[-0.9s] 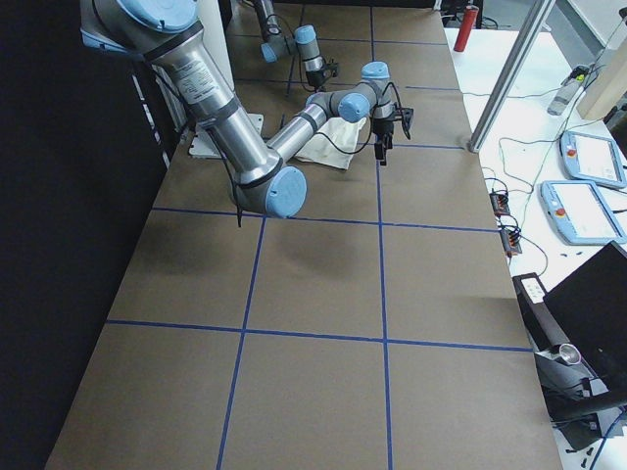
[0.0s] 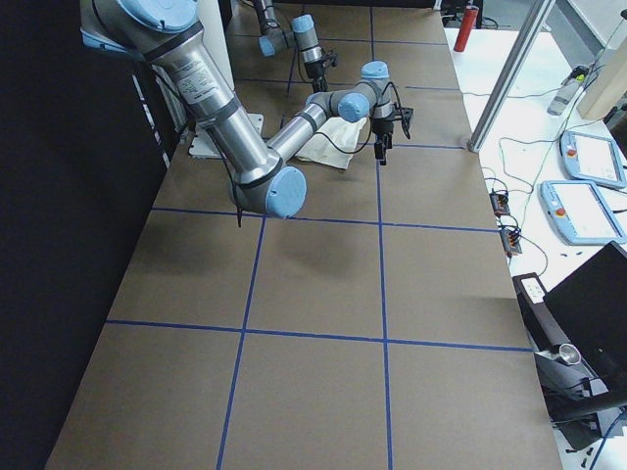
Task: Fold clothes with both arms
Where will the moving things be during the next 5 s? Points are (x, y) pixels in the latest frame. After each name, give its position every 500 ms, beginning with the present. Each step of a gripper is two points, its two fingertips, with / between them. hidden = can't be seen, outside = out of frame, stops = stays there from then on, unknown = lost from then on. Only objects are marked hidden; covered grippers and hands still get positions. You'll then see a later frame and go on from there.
robot's left gripper: (327, 104)/(325, 109) (328, 110)/(325, 116) (327, 113)/(324, 120) (326, 113)/(324, 120) (327, 110)/(324, 117) (339, 87)/(336, 94) (352, 41)/(347, 51) outside/(355, 12) outside outside outside/(334, 0)
robot's right gripper: (389, 150)/(384, 165) (389, 149)/(383, 164) (388, 149)/(383, 164) (388, 149)/(382, 164) (387, 150)/(382, 165) (384, 149)/(381, 165) (385, 162)/(388, 179) (370, 202)/(377, 223) (335, 258)/(341, 287) (303, 286)/(305, 317) (296, 303)/(296, 337)

